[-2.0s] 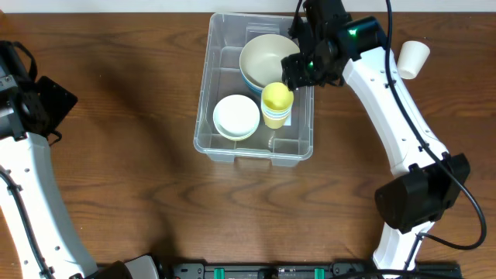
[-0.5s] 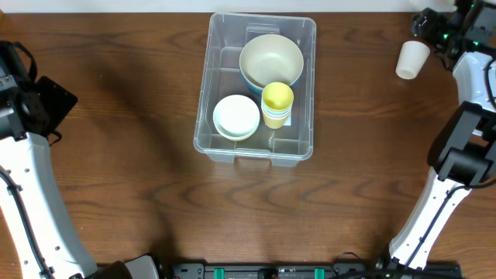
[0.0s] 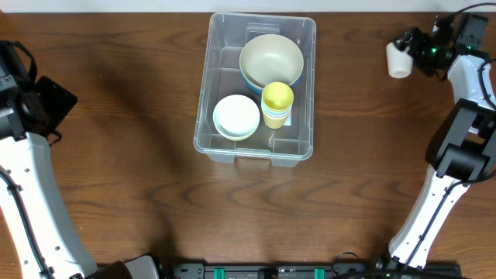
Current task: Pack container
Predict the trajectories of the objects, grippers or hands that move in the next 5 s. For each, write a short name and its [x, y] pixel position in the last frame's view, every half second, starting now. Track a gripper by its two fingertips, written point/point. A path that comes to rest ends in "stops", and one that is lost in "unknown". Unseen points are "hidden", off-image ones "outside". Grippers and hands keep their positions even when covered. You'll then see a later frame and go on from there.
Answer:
white cup: [399, 60] [391, 59] [384, 59] [388, 60] [386, 62] [387, 75] [383, 86] [382, 90] [382, 91] [382, 92] [372, 100]
right gripper: [401, 51]/[395, 42] [392, 60]/[383, 53] [380, 60]/[374, 54] [384, 62]/[377, 58] [383, 65]/[376, 62] [383, 75]/[376, 72] [380, 83]/[371, 81] [380, 73]/[374, 70] [382, 71]/[376, 67] [378, 83]/[365, 78] [376, 91]/[360, 88]

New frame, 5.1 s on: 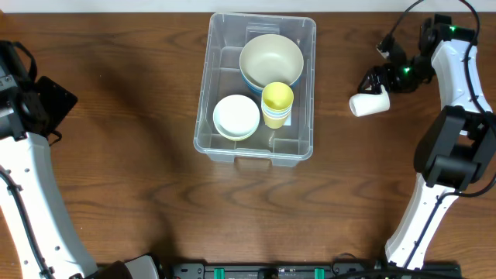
white cup: [370, 102] [368, 104] [367, 103] [363, 103] [361, 104] [360, 101] [366, 88] hidden hidden hidden [277, 96]
right gripper: [375, 92]/[359, 90] [382, 93]/[367, 90] [381, 95]/[366, 91] [376, 98]/[369, 94] [371, 96]/[364, 92] [366, 93]/[360, 89] [367, 82]/[360, 79] [326, 88]/[320, 83] [286, 101]/[279, 91] [289, 105]/[278, 89] [293, 109]/[278, 86]

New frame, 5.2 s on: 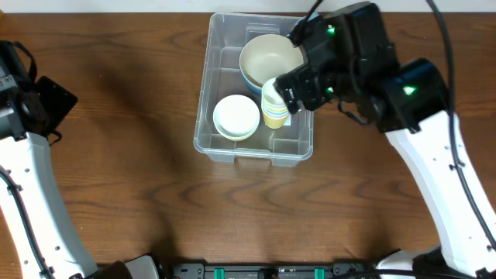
left gripper: [68, 101]/[37, 115] [68, 101]/[37, 115] [68, 101]/[37, 115] [68, 101]/[37, 115] [68, 101]/[37, 115] [68, 101]/[37, 115] [70, 102]/[33, 118] [77, 105]/[12, 133] [150, 142]/[84, 163] [160, 151]/[97, 169] [169, 161]/[110, 175]
right gripper: [294, 111]/[277, 85] [348, 110]/[336, 73] [379, 124]/[404, 108] [375, 150]/[427, 157] [369, 162]/[422, 172] stops

